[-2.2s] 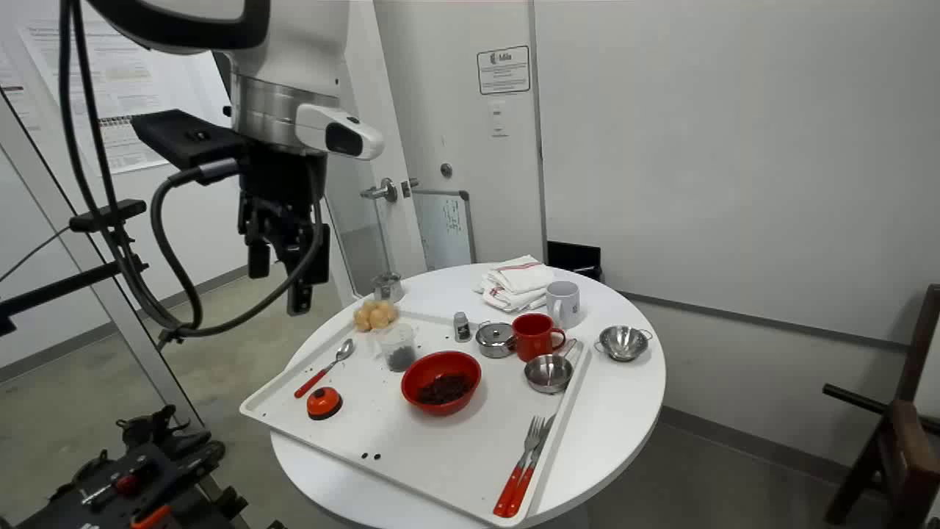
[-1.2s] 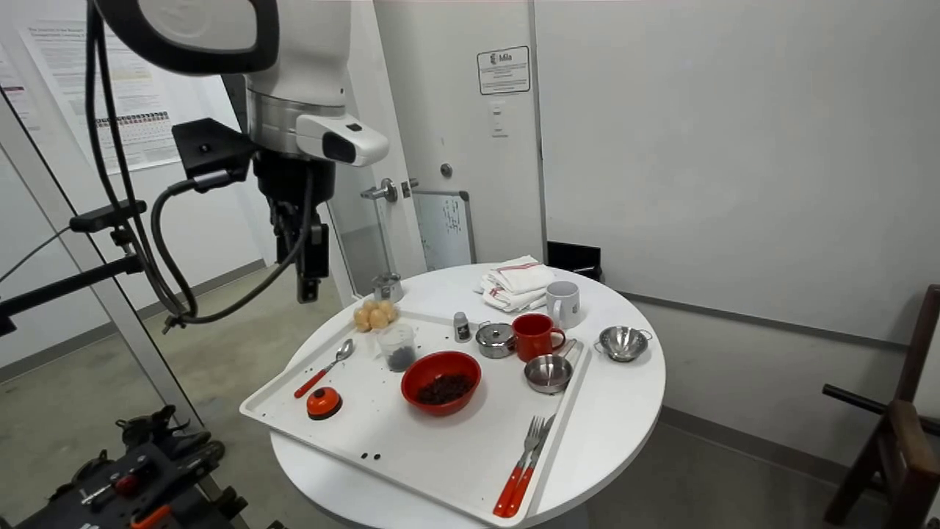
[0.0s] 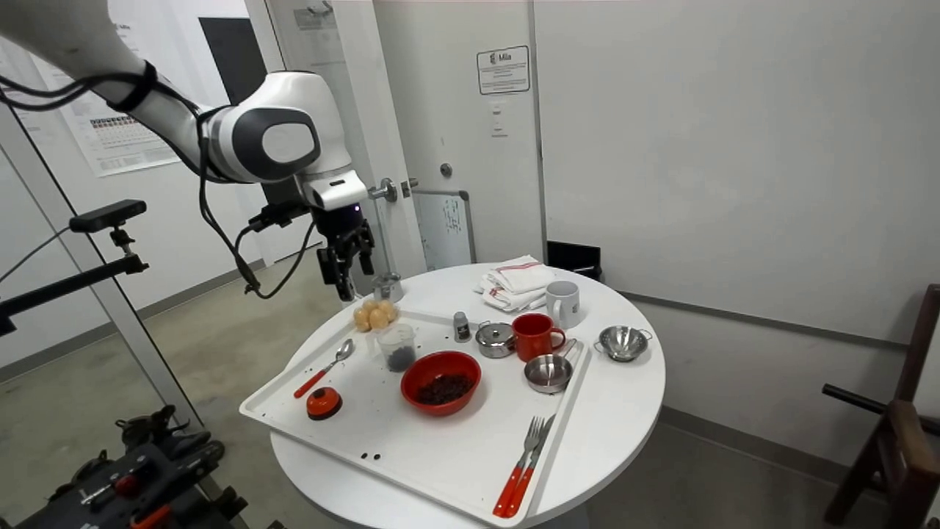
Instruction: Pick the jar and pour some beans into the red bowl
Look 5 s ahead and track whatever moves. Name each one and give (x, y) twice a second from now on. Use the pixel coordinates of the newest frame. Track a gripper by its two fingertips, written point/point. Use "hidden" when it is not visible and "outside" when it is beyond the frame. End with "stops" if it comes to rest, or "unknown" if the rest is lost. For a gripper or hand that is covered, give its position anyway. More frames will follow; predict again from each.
gripper: (352, 298)/(371, 274) (345, 302)/(365, 280) (344, 316)/(369, 294) (332, 318)/(356, 304) (348, 323)/(369, 309) (355, 336)/(374, 321) (363, 339)/(373, 330) (370, 337)/(376, 331) (364, 340)/(379, 326) (366, 342)/(377, 331) (368, 340)/(373, 336)

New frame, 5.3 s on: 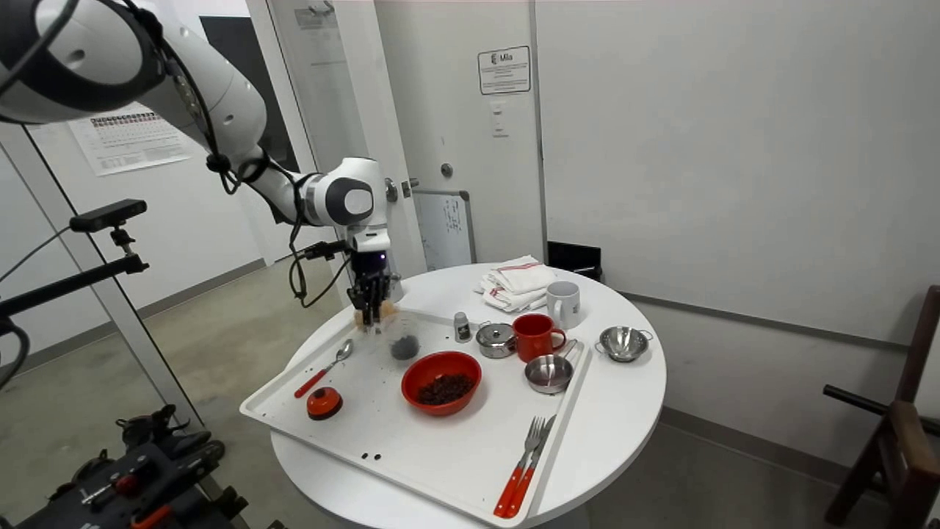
clear plastic measuring jar with beans: (399, 336) (403, 331) (398, 340) (390, 347) (382, 347) (374, 347) (384, 342) (368, 336) (366, 334) (372, 328) (368, 321)
gripper: (371, 325)/(378, 321) (374, 311)/(380, 308) (377, 320)/(381, 318) (359, 326)/(361, 324) (354, 328)/(357, 327) (353, 321)/(356, 320) (368, 315)/(373, 313) (353, 307)/(355, 305) (352, 306)/(354, 304) (361, 299)/(365, 297) (368, 294)/(372, 292)

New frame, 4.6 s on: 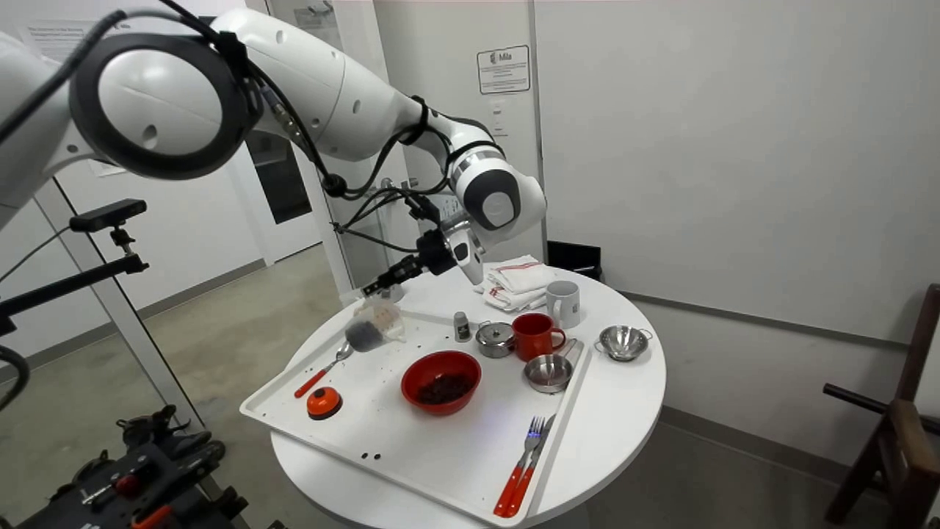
clear plastic measuring jar with beans: (373, 326) (367, 319) (362, 312) (363, 307) (367, 306) (370, 302) (373, 293) (371, 284) stops
gripper: (364, 297)/(368, 295) (366, 293)/(370, 291) (360, 284)/(364, 281) (365, 278)/(368, 275) (366, 279)/(369, 276) (371, 274)/(375, 271) (374, 266)/(378, 263) (376, 257)/(380, 253) (376, 251)/(379, 247) stops

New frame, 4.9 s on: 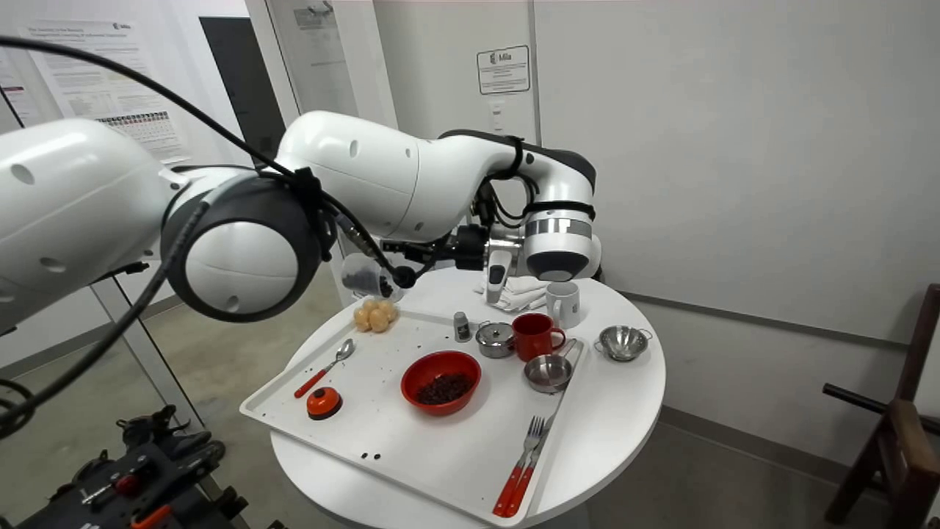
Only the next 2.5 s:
clear plastic measuring jar with beans: (370, 276) (375, 280) (381, 285) (389, 293) (409, 315) (426, 334)
gripper: (379, 249)/(383, 245) (388, 260)/(392, 258) (371, 259)/(375, 259) (374, 264)/(378, 263) (397, 286)/(401, 283) (398, 328)/(404, 324)

